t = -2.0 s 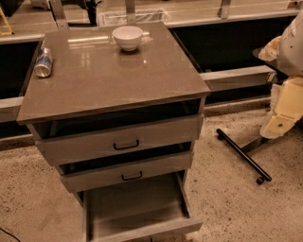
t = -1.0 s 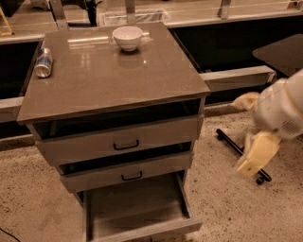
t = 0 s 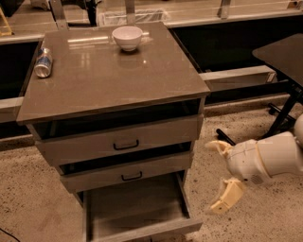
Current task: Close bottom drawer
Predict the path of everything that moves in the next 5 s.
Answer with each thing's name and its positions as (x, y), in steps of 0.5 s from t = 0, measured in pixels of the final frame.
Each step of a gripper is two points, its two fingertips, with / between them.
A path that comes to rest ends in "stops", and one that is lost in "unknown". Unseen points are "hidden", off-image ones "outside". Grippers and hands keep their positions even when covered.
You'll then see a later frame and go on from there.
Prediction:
white robot gripper with yellow fingers: (205, 145)/(207, 212) (179, 178)/(180, 234) (167, 193)/(169, 240) (164, 200)/(166, 240) (161, 207)/(164, 240) (156, 210)/(161, 240) (155, 211)/(160, 240) (156, 212)/(158, 240) (156, 217)/(157, 240) (154, 226)/(155, 240) (153, 234)/(153, 239)

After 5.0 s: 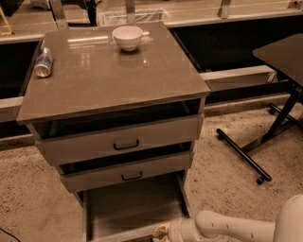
grey wooden drawer with black handle: (137, 213) (137, 213) (137, 213) (137, 212) (137, 209) (136, 206) (135, 203) (134, 199) (133, 194) stops
white robot gripper with yellow fingers: (153, 234)/(153, 239) (155, 237)/(155, 239) (156, 238)/(156, 240) (155, 236)/(155, 239) (155, 232)/(155, 234) (155, 226)/(155, 228) (154, 220)/(154, 222) (157, 207)/(155, 229) (160, 194)/(155, 235) (158, 192)/(154, 232) (156, 190)/(152, 230)

